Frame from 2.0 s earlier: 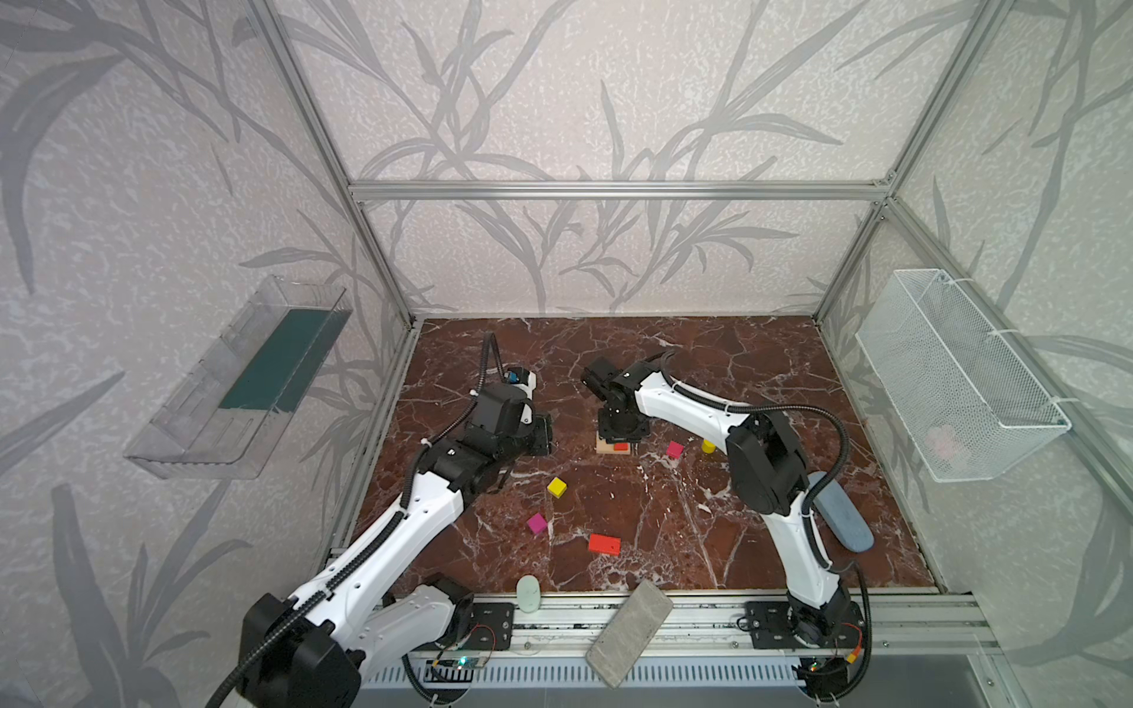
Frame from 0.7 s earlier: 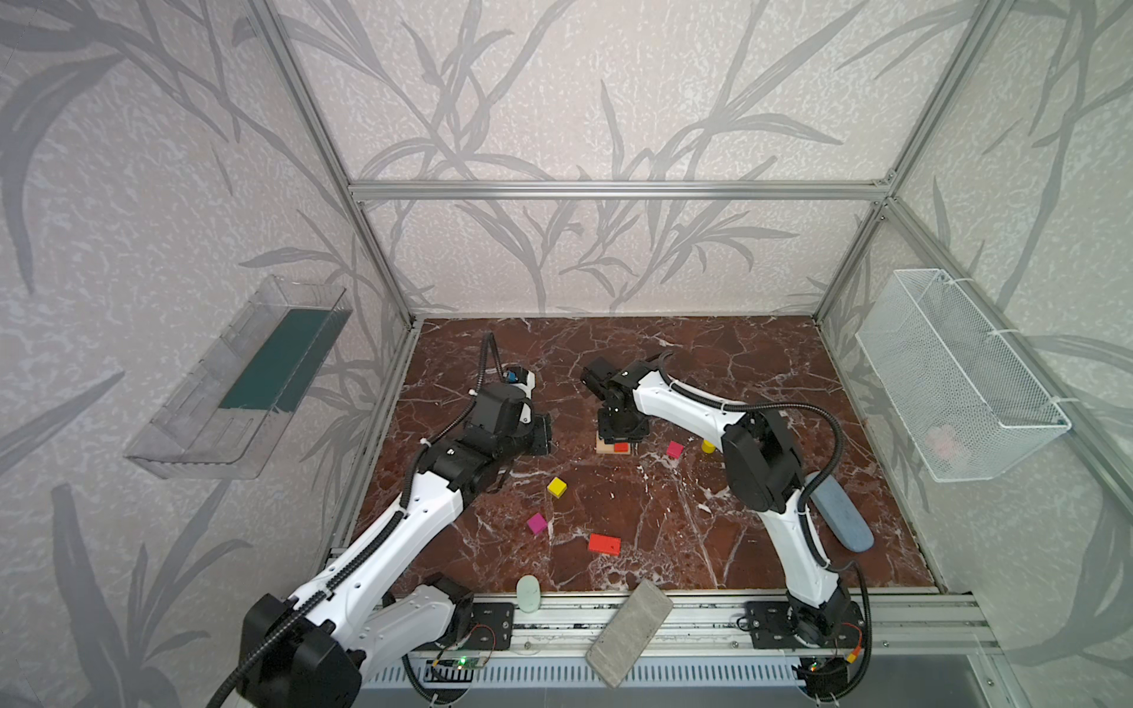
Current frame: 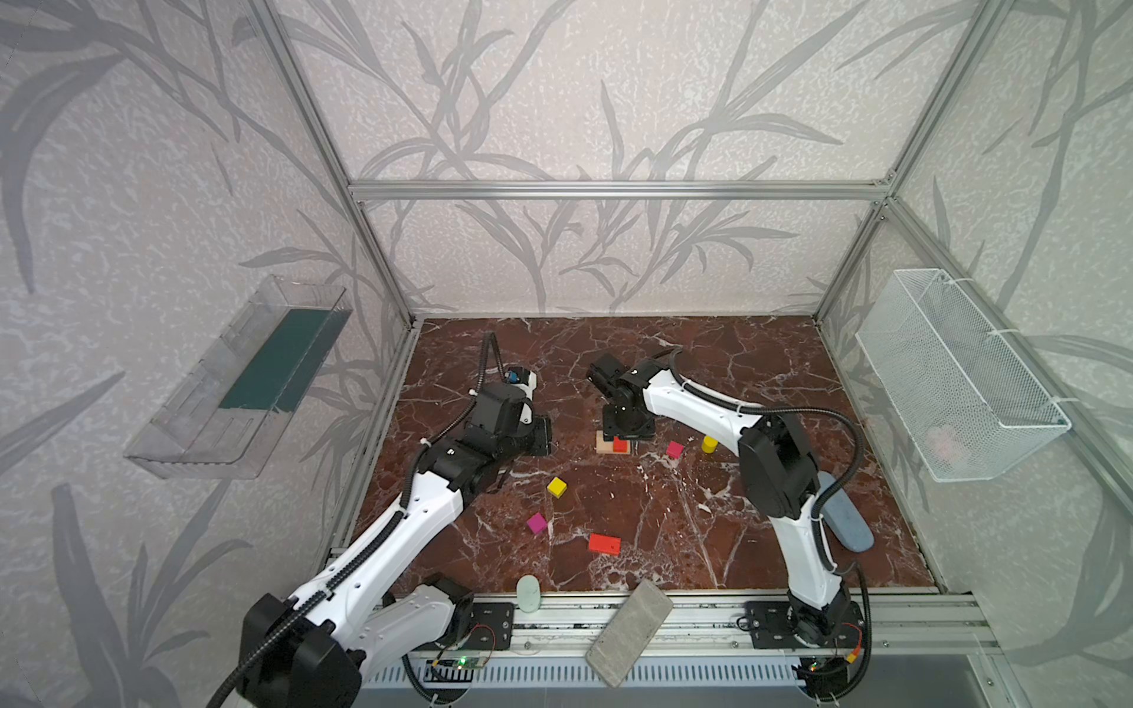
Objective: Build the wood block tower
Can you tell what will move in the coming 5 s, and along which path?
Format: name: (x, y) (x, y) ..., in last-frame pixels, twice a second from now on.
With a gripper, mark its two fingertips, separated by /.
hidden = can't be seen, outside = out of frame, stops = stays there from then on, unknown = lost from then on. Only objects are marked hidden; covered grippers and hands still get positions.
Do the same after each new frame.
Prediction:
robot's left gripper: (544, 423)/(550, 423) (560, 439)/(581, 443) (584, 504)/(609, 509) (607, 556)/(634, 559) (593, 561)/(626, 561) (590, 550)/(625, 547) (598, 550)/(633, 548) (609, 547)/(629, 547) stops
robot's right gripper: (611, 436)/(636, 436) (640, 415)/(672, 418) (654, 435)/(686, 438) (672, 445)/(704, 449) (680, 446)/(712, 452) (680, 445)/(712, 452) (679, 447)/(712, 453) stops

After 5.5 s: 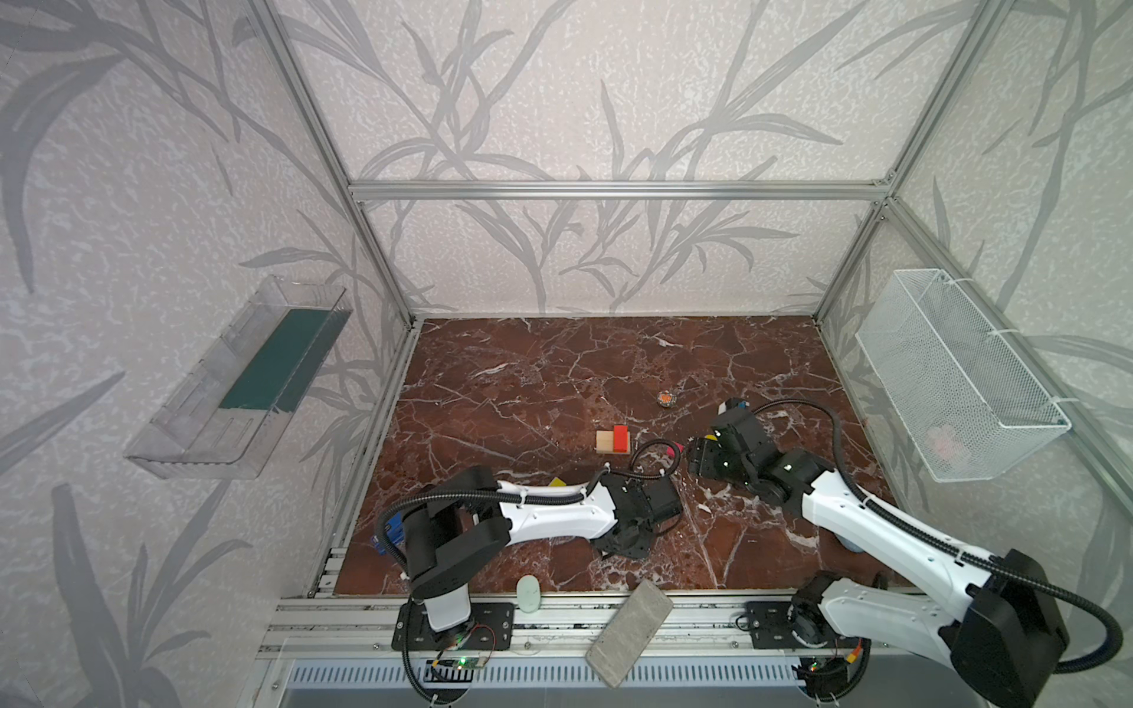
robot's left gripper: (618, 544)/(632, 547) (617, 541)/(628, 544) (603, 499)/(613, 500) (592, 440)/(602, 441) (600, 429)/(609, 429) stops
robot's right gripper: (688, 452)/(721, 459) (689, 451)/(721, 459) (685, 452)/(717, 460) (681, 453)/(713, 460) (672, 448)/(704, 455) stops

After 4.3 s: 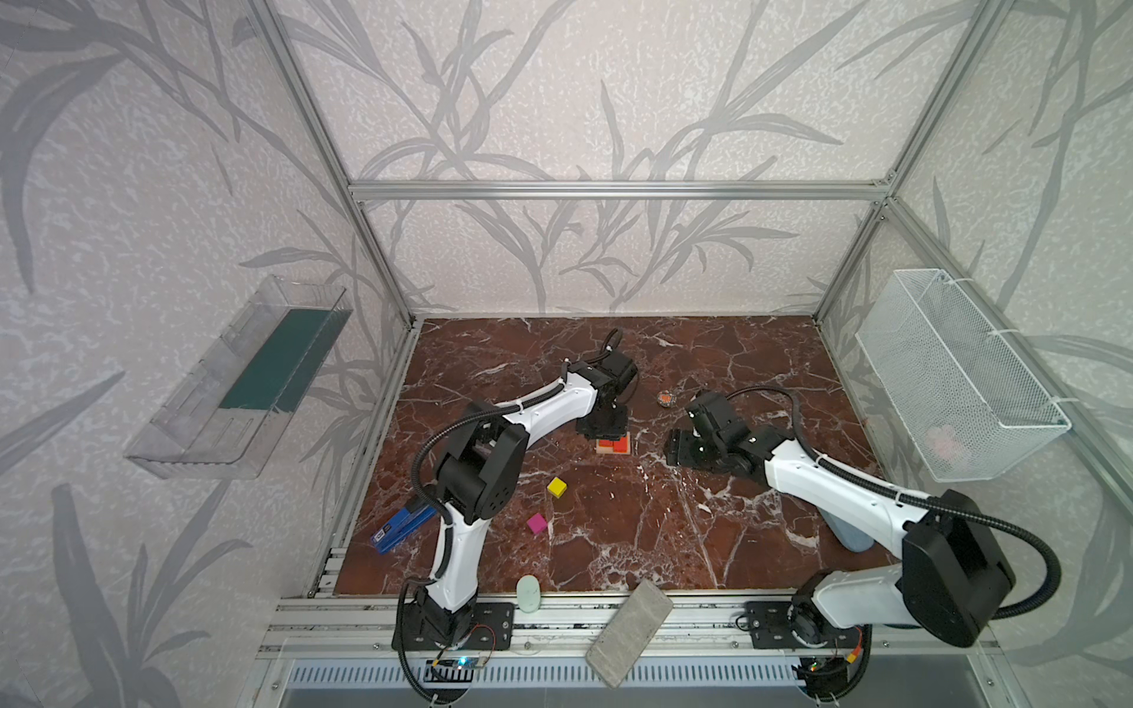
robot's left gripper: (602, 435)/(614, 436) (601, 435)/(615, 436) (599, 422)/(612, 422) (583, 413)/(592, 413) (587, 417)/(593, 418) (589, 421)/(594, 421) (592, 423)/(597, 423) stops

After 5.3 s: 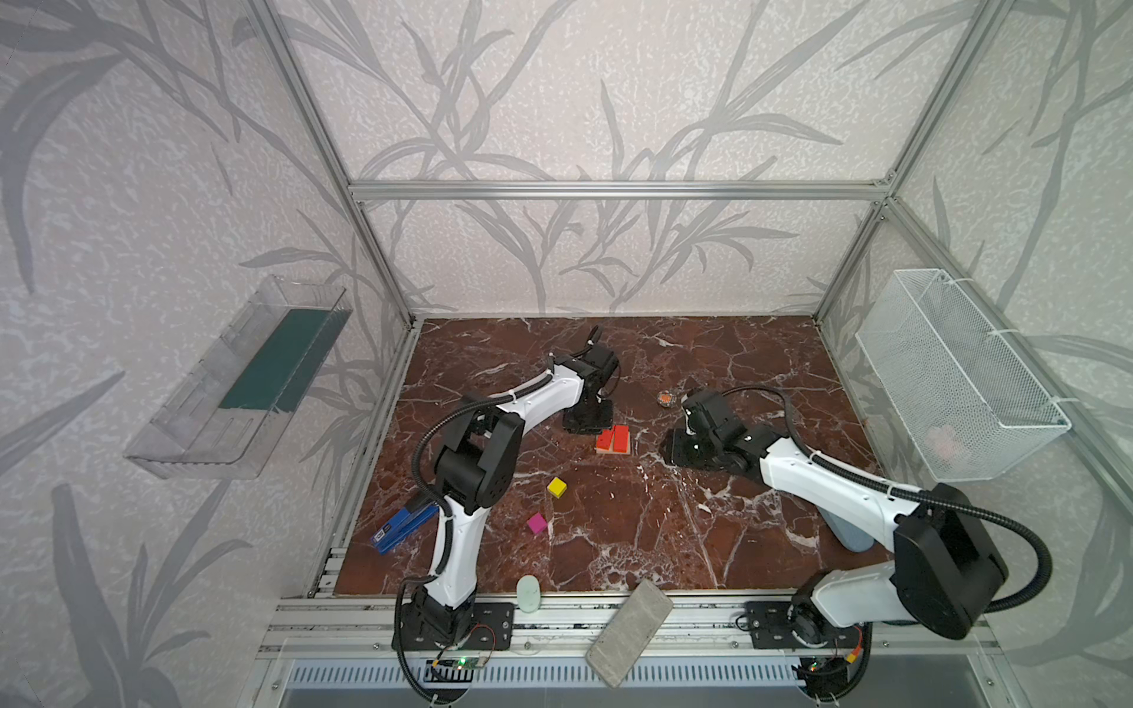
robot's left gripper: (594, 433)/(599, 433) (596, 433)/(601, 433) (596, 433)/(601, 433) (596, 413)/(602, 413) (613, 402)/(622, 401) (613, 401)/(628, 401) (602, 399)/(618, 398) (593, 407)/(607, 406) (593, 416)/(604, 415) stops
robot's right gripper: (660, 448)/(679, 452) (659, 448)/(678, 451) (659, 448)/(678, 452) (650, 433)/(669, 437) (642, 430)/(661, 435) (623, 419)/(642, 423) (638, 425)/(660, 427) (630, 424)/(649, 427) (623, 428)/(639, 431) stops

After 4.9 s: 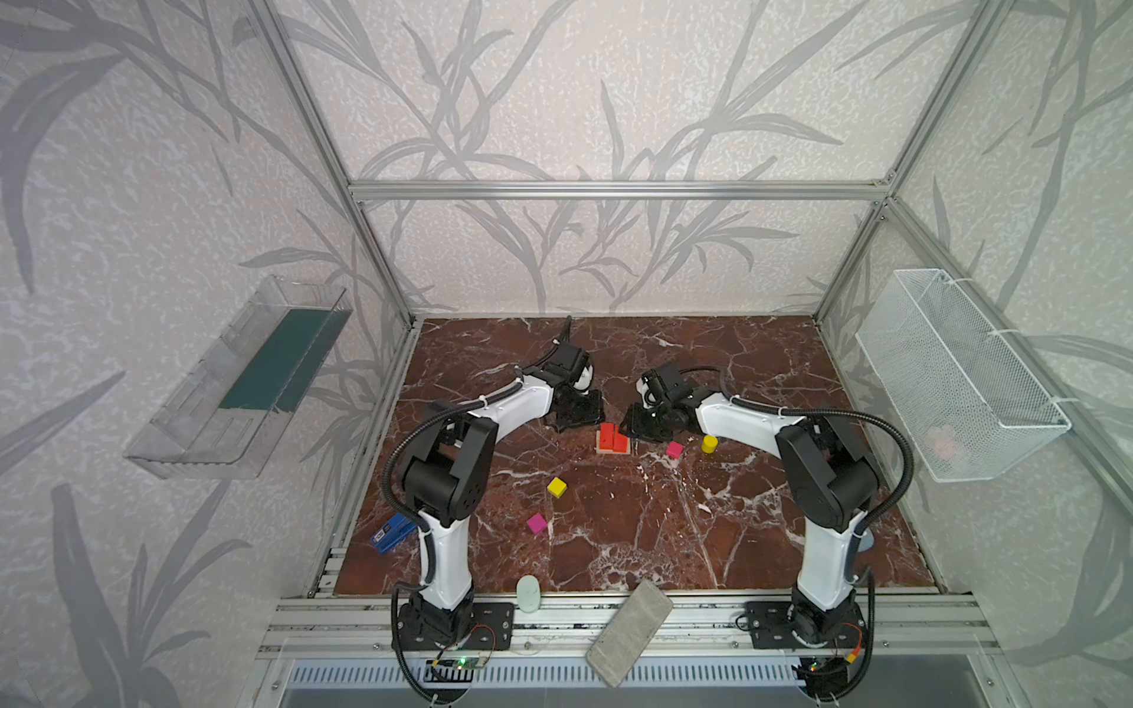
robot's right gripper: (619, 430)/(632, 434) (617, 430)/(629, 434) (616, 428)/(626, 431) (615, 428)/(629, 432) (628, 433)/(629, 434) (622, 458)/(623, 458) stops

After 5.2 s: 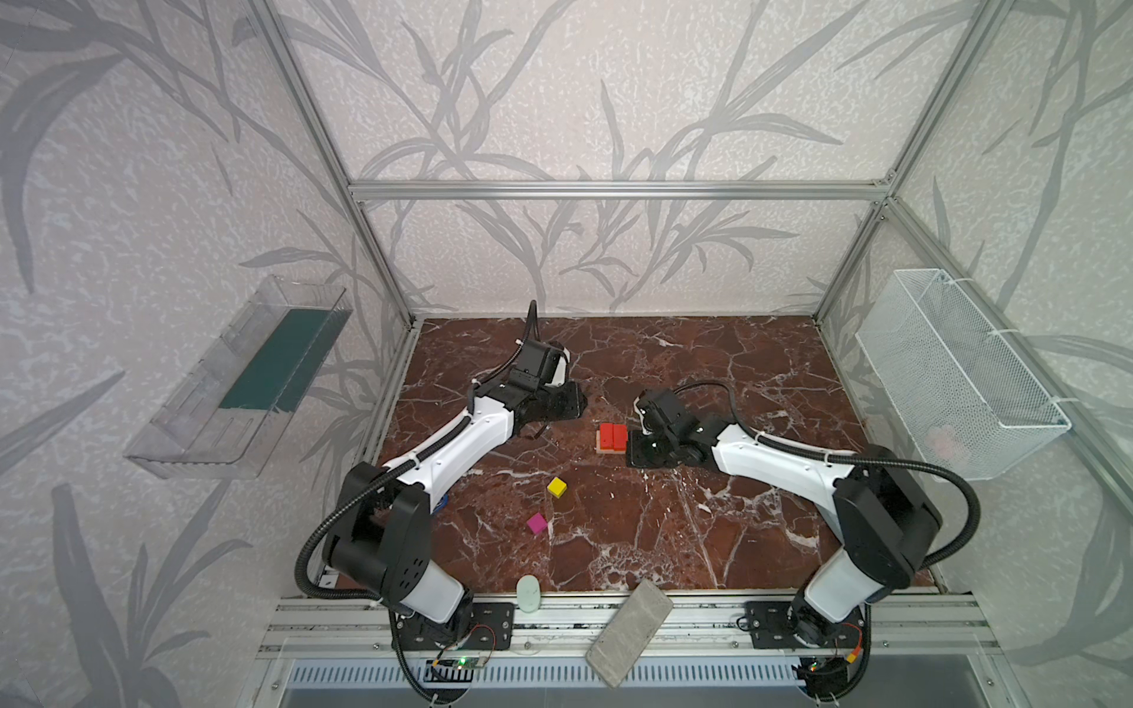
robot's left gripper: (574, 404)/(586, 402) (566, 405)/(579, 403) (561, 406)/(574, 404) (556, 405)/(568, 403) (555, 404)/(567, 403) (554, 405)/(566, 403) (553, 405)/(566, 403) (548, 403)/(560, 401) stops
robot's right gripper: (627, 455)/(628, 455) (665, 449)/(679, 451) (663, 444)/(687, 449) (665, 443)/(685, 448) (668, 446)/(683, 450) (669, 447)/(681, 450) (661, 441)/(674, 443) (641, 431)/(654, 431) (614, 424)/(627, 424) stops

